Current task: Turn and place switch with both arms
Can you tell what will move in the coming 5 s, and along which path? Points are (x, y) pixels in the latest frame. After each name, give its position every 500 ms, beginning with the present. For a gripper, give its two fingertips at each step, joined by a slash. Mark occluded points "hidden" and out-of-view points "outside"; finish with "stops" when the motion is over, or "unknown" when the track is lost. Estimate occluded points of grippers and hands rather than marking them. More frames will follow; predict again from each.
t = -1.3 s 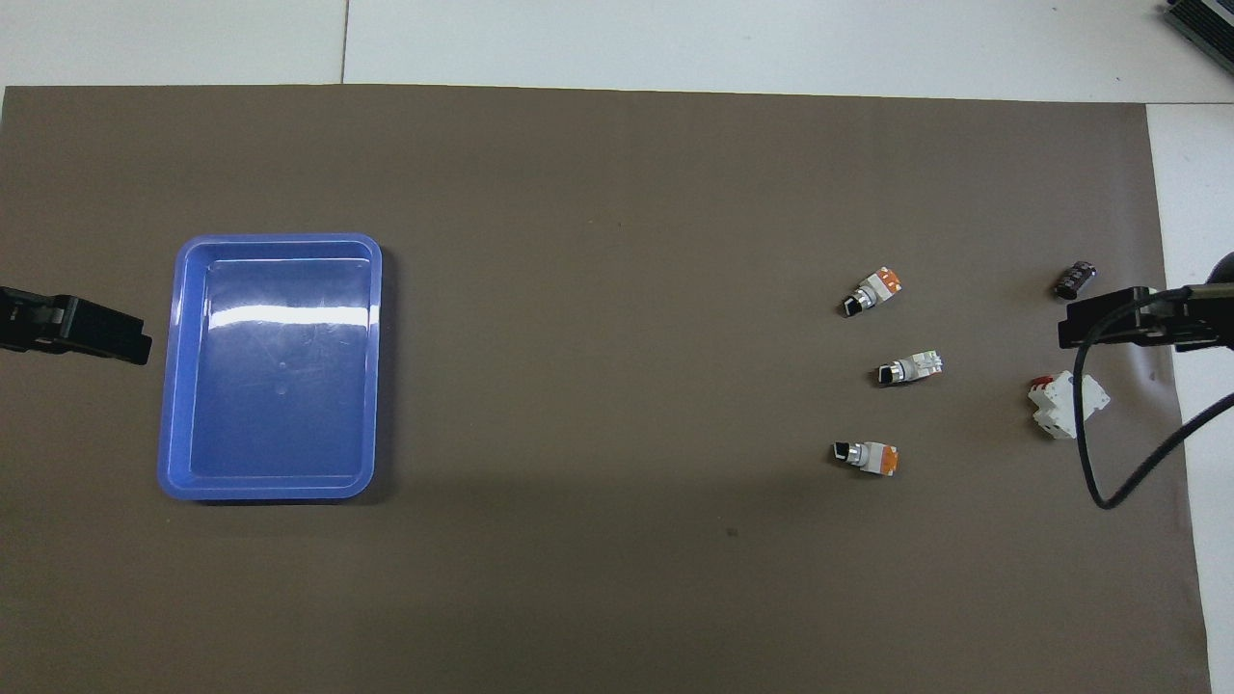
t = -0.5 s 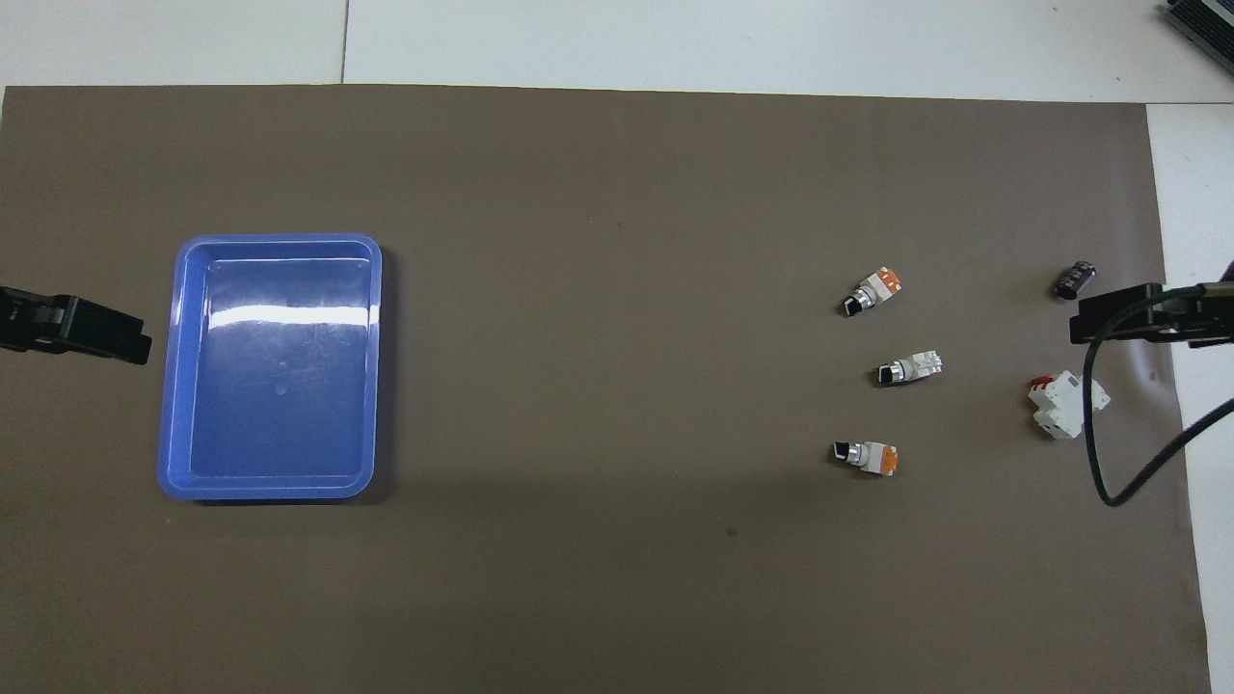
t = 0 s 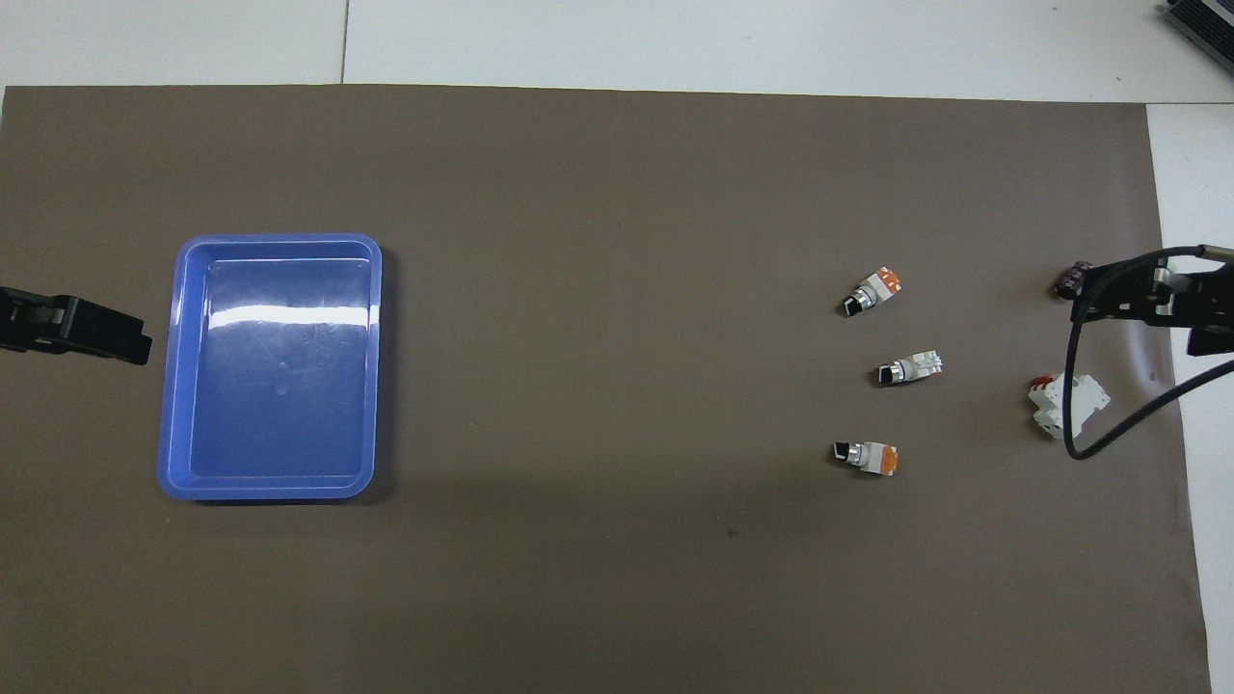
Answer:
white and orange rotary switch with black knob: (866, 457) (866, 457) (866, 457) (866, 457) (866, 457) (866, 457) (871, 455) (858, 436) (796, 383) (686, 335) (573, 333)
robot's left gripper: (135, 349)/(21, 338) (135, 349)/(21, 338) (135, 349)/(21, 338) (135, 349)/(21, 338) (135, 349)/(21, 338) (135, 349)/(21, 338) (135, 349)/(21, 338) (136, 349)/(22, 338) (152, 349)/(40, 338) (262, 325)/(169, 340) (390, 269)/(312, 335)
robot's right gripper: (1201, 335)/(1089, 305) (1134, 359)/(1041, 299) (1012, 426)/(957, 356) (925, 475)/(908, 400) (891, 486)/(886, 417) (872, 488)/(868, 423) (872, 470)/(870, 429) (872, 447)/(867, 416) (797, 407)/(792, 369) (702, 360)/(698, 312) (549, 361)/(547, 314)

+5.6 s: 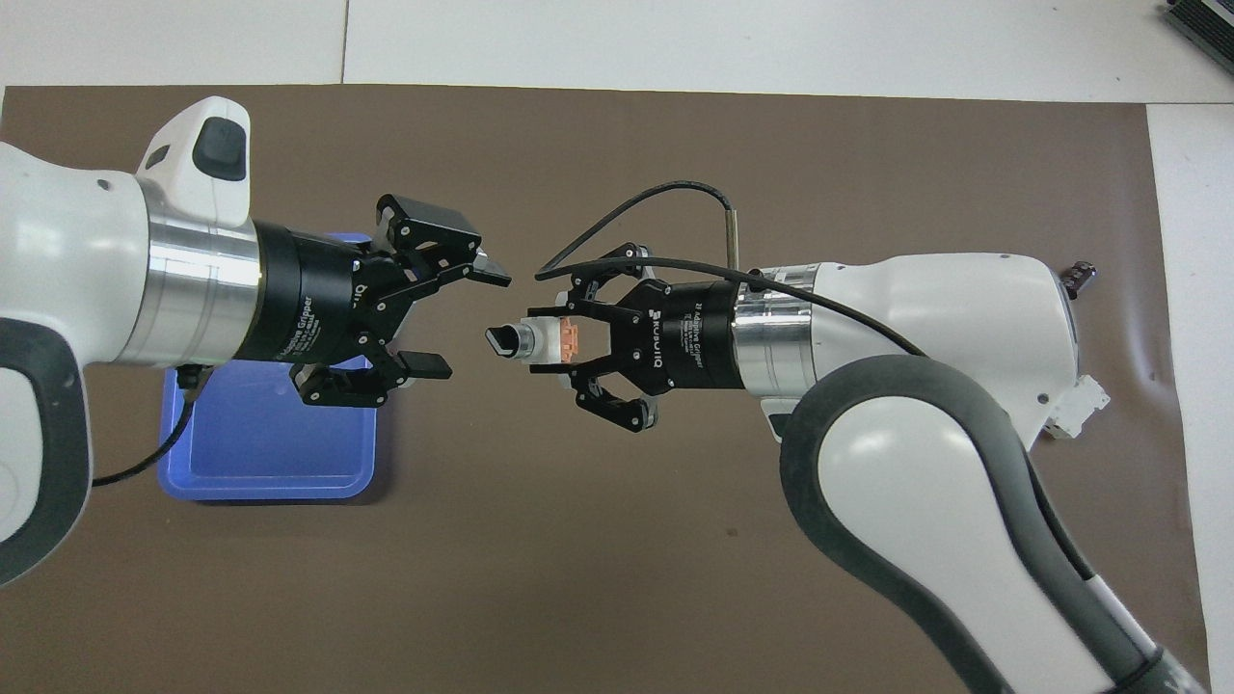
white and orange rotary switch with black knob: (536, 341) (536, 341) (536, 341) (539, 336) (540, 331) (538, 323) (535, 322) (532, 320) (532, 320) (536, 315) (519, 298)
robot's left gripper: (497, 273)/(441, 362) (516, 301)/(482, 363) (522, 325)/(505, 359) (515, 331)/(508, 345) (514, 331)/(508, 341) (510, 329)/(502, 334) (504, 329)/(496, 327) (497, 331)/(489, 326) (497, 331)/(489, 324) (498, 325)/(490, 317) (493, 317)/(486, 309)
robot's right gripper: (534, 363)/(532, 315) (534, 363)/(531, 315) (534, 363)/(531, 315) (538, 356)/(536, 308) (538, 354)/(536, 306) (536, 346)/(535, 298) (536, 342)/(534, 295) (531, 343)/(529, 296) (531, 342)/(529, 295) (533, 337)/(532, 289) (539, 354)/(535, 285)

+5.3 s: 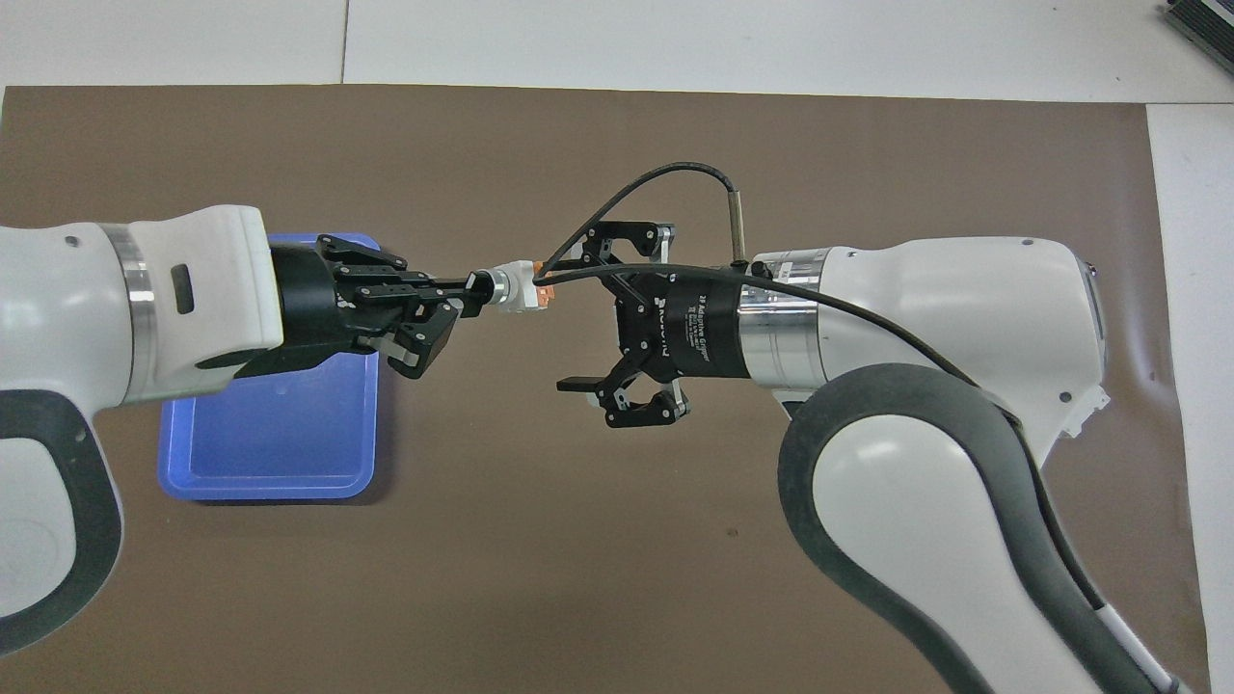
white and orange rotary switch with black knob: (509, 287) (415, 291) (312, 350) (285, 394) (301, 403) (313, 410) stops
robot's left gripper: (475, 298)/(468, 291) (392, 272)/(384, 265) (277, 361)/(269, 355) (254, 406)/(247, 401) (285, 409)/(278, 404) (302, 420)/(271, 399) (299, 409)/(232, 372) (257, 385)/(170, 364) (180, 311)/(74, 294) (158, 310)/(47, 296) (133, 322)/(19, 314)
robot's right gripper: (560, 376)/(547, 268) (684, 338)/(642, 248) (931, 259)/(846, 231) (1179, 309)/(1067, 300) (1211, 331)/(1098, 317) (1196, 330)/(1082, 319) stops

